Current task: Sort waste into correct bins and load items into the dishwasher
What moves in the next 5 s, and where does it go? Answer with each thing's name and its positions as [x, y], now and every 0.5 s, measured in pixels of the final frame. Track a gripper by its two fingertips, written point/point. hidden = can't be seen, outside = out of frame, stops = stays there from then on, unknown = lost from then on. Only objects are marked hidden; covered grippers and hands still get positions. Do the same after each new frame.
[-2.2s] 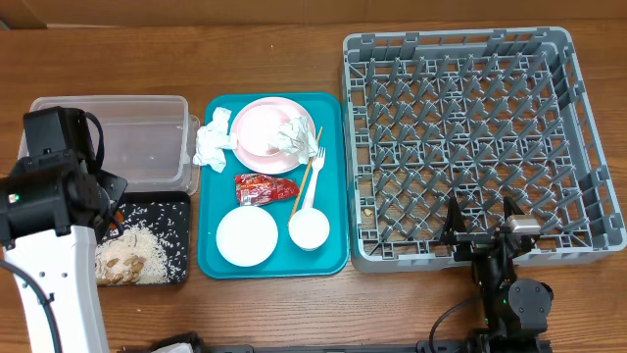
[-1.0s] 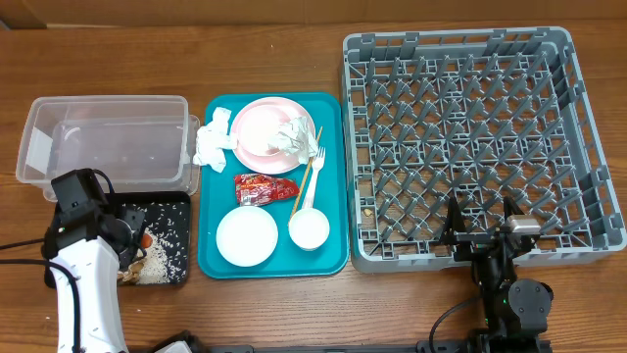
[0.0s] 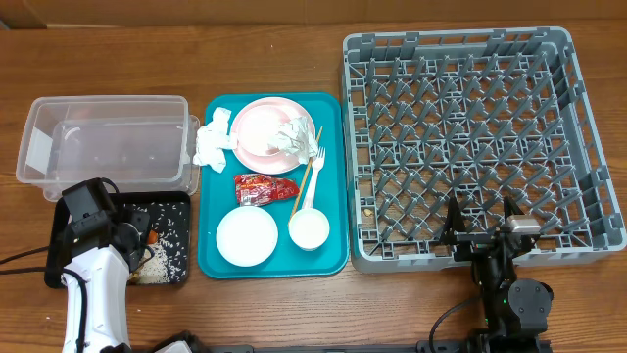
robot's left gripper: [136, 241]/[138, 230] [136, 242]/[139, 225] [142, 221]/[146, 205] [141, 192]/[146, 185] [199, 175]/[218, 169] [223, 163]/[248, 159] [215, 139]/[244, 134] [204, 130]/[239, 129] [207, 136]/[239, 143] [205, 138]/[235, 146] [208, 133]/[251, 143]

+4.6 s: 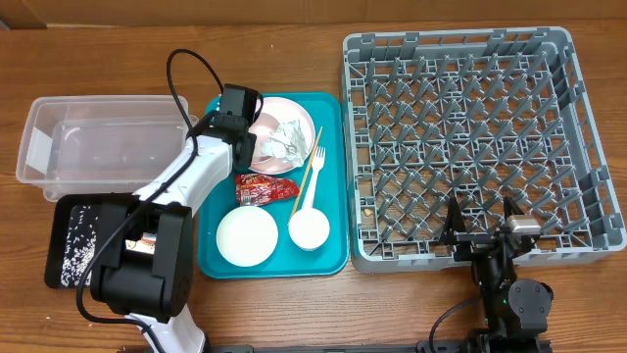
robot's left gripper: [206, 139]/[236, 147] [206, 132]/[250, 142] [190, 142]/[236, 154] [204, 143]/[233, 154] [210, 147]/[226, 154] [210, 143]/[227, 150] [196, 156]/[210, 161] [196, 150]/[220, 160] [199, 148]/[226, 158] [201, 147]/[227, 156] [214, 154]/[216, 155]

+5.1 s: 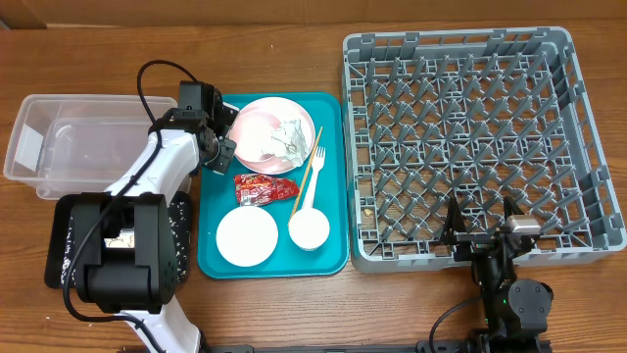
crumpled white napkin: hidden [207, 133] hidden hidden [127, 141] [137, 140] [151, 137] [159, 136] [166, 136] [165, 140] [140, 152]
clear plastic bin: [93, 141] [93, 141] [93, 141] [93, 141] [93, 141] [93, 141] [95, 141] [101, 141] [107, 141] stops
robot's left gripper: [215, 154]/[215, 154] [213, 157]/[213, 157] [204, 130]/[204, 130] [161, 142]/[161, 142] [130, 156]/[130, 156] [146, 153]/[146, 153] [166, 147]/[166, 147] [176, 143]/[176, 143] [186, 141]/[186, 141] [170, 152]/[170, 152] [135, 163]/[138, 157]

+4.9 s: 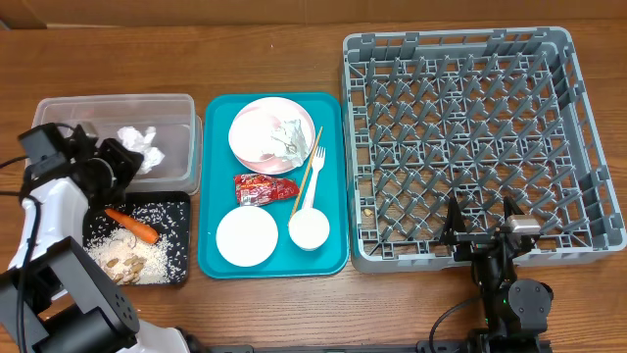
robot's left gripper: [141, 159]/[143, 157] [126, 170]/[137, 148] [118, 151]/[142, 122] [218, 101]/[254, 96] [269, 112]/[310, 111] [273, 117]/[318, 115] [268, 128]/[312, 125] [266, 140]/[307, 137] [266, 144]/[306, 141] [274, 146]/[300, 144] [281, 147]/[293, 146]

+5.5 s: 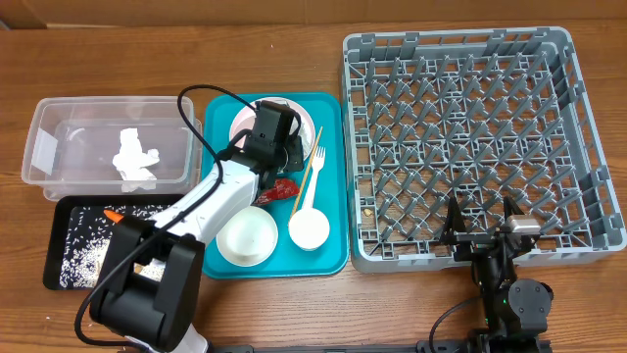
crumpled greyish-white napkin: [289, 140] [288, 137] [241, 78] hidden hidden hidden hidden [70, 170] stops
robot's left gripper: [283, 149]/[288, 148] [285, 145]/[286, 145] [243, 93]/[243, 93] [123, 125]/[124, 125] [72, 167]/[75, 163] [73, 177]/[95, 151] [100, 141]/[122, 115] [180, 137]/[202, 121] [250, 181]/[279, 178] [252, 186]/[285, 183] [241, 187]/[276, 195]

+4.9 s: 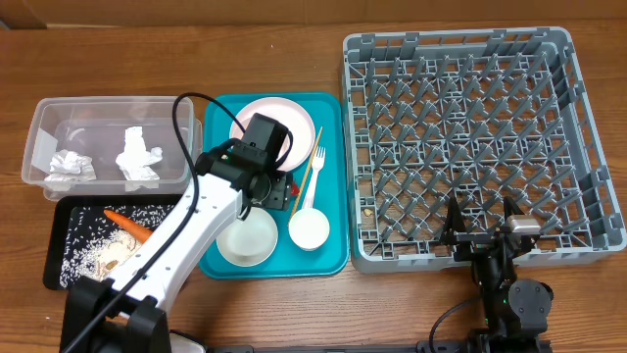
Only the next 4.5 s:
red wrapper: [265, 189] [265, 189] [265, 189] [265, 189] [265, 189] [265, 189] hidden hidden [259, 171] [251, 148]
robot's left gripper: [244, 189]/[279, 193] [237, 175]/[269, 191] [239, 181]/[268, 200] [241, 183]/[273, 204] [249, 186]/[278, 204] [258, 191]/[276, 202] [267, 197]/[267, 197] [264, 196]/[264, 196] [265, 176]/[265, 176] [266, 146]/[266, 146]

